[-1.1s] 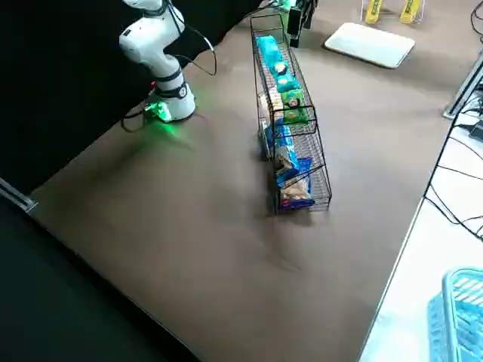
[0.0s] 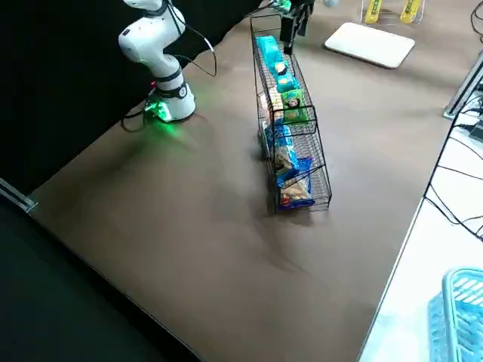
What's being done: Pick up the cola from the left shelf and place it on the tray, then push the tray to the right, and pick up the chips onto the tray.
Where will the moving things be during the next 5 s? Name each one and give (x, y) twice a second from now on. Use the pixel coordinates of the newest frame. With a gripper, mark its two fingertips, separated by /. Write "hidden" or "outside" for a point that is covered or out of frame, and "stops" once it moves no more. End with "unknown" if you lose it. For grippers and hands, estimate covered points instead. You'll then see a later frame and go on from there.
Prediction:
blue chips bag: (284, 76) (284, 76) (284, 76) (284, 77) (284, 79) (291, 67) (301, 50) (311, 34) (319, 30) (324, 33) (326, 43)
red cola bottle: hidden hidden hidden hidden hidden hidden hidden (385, 15) (379, 24) (376, 29) (376, 29)
left gripper: (288, 54)/(301, 35) (282, 64)/(295, 47) (276, 74)/(289, 58) (273, 81)/(284, 67) (276, 78)/(282, 71) (284, 65)/(288, 61) (293, 49)/(297, 44) (302, 34)/(306, 29) (311, 28)/(315, 24) (318, 32)/(321, 28) (320, 40)/(324, 36)

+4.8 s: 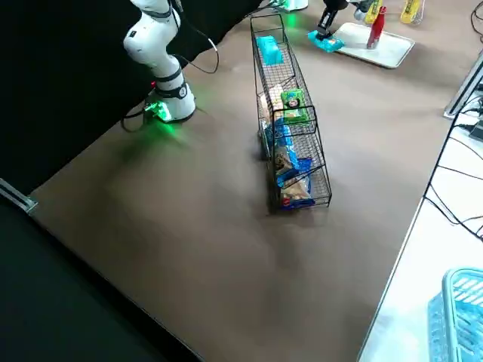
blue chips bag: (326, 41) (327, 44) (328, 47) (329, 49) (331, 51) (330, 57) (326, 70) (325, 78) (325, 85) (325, 91) (325, 91)
red cola bottle: (376, 29) (376, 29) (376, 29) (373, 31) (370, 34) (360, 41) (336, 60) (333, 61) (330, 63) stops
white tray: (370, 44) (370, 44) (370, 44) (367, 47) (364, 50) (354, 58) (329, 77) (327, 78) (324, 80) stops
left gripper: (319, 39)/(323, 35) (321, 42)/(325, 38) (322, 44)/(326, 41) (324, 47)/(327, 44) (325, 50)/(329, 46) (325, 56)/(329, 53) (322, 69)/(327, 66) (323, 76)/(327, 74) (323, 84)/(327, 82) (325, 89)/(328, 87) (333, 83)/(330, 83)
right gripper: outside outside (383, 32)/(380, 30) (380, 35)/(377, 33) (377, 38)/(374, 35) (367, 44)/(364, 42) (343, 60)/(340, 58) (363, 45)/(360, 42) (384, 29)/(381, 27) (400, 17)/(398, 14) outside

